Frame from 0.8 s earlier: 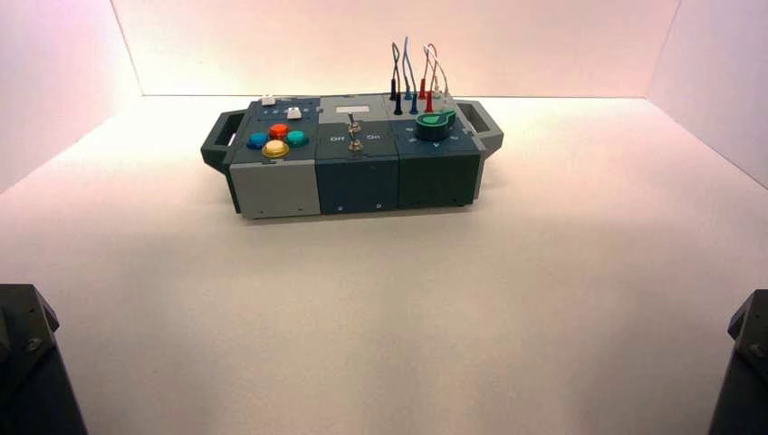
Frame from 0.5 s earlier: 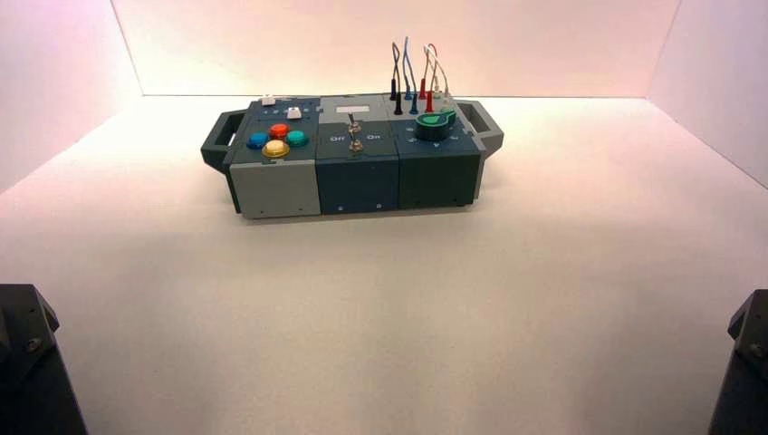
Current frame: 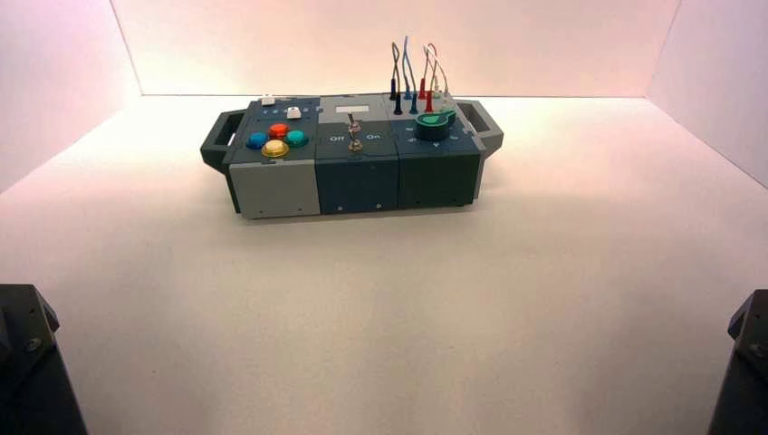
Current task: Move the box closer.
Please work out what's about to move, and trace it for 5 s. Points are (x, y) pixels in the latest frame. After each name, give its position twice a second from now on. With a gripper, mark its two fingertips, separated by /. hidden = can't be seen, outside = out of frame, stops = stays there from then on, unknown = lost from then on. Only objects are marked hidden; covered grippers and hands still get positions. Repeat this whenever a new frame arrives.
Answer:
control box with buttons and wires: (353, 153) (353, 153) (353, 153) (353, 153) (354, 154) (355, 157) (355, 162) (357, 174) (359, 190) (361, 208) (363, 227)
robot's left gripper: outside (234, 23)/(234, 23) (264, 60)/(264, 60) (271, 65)/(271, 65) (283, 87)/(283, 87) (289, 98)/(289, 98) (285, 104)/(285, 104) (280, 112)/(280, 112) (281, 123)/(281, 123) (268, 133)/(268, 133) (275, 150)/(275, 150)
robot's right gripper: outside outside (398, 44)/(398, 44) (396, 75)/(396, 75) (397, 102)/(397, 102) (403, 103)/(404, 103) (400, 105)/(400, 105) (410, 108)/(410, 108) (419, 121)/(419, 121) (427, 131)/(427, 131) (440, 144)/(440, 144)

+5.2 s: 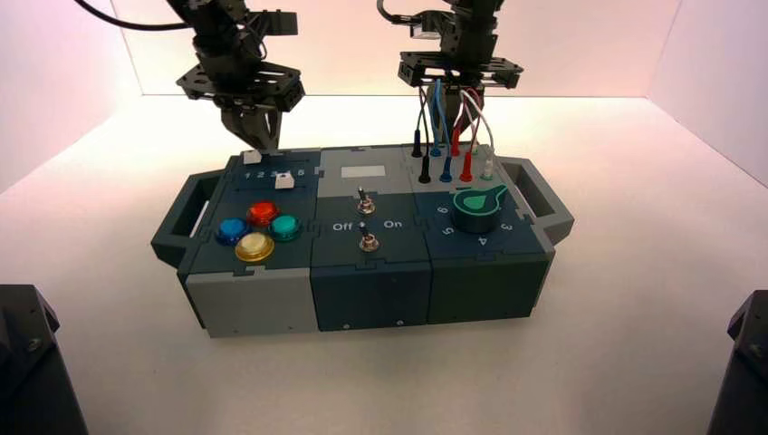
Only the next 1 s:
robot's left gripper: (272, 158)/(272, 158) (262, 56)/(262, 56) (178, 42)/(178, 42)
robot's right gripper: (440, 148)/(440, 148) (452, 51)/(452, 51) (531, 86)/(531, 86)

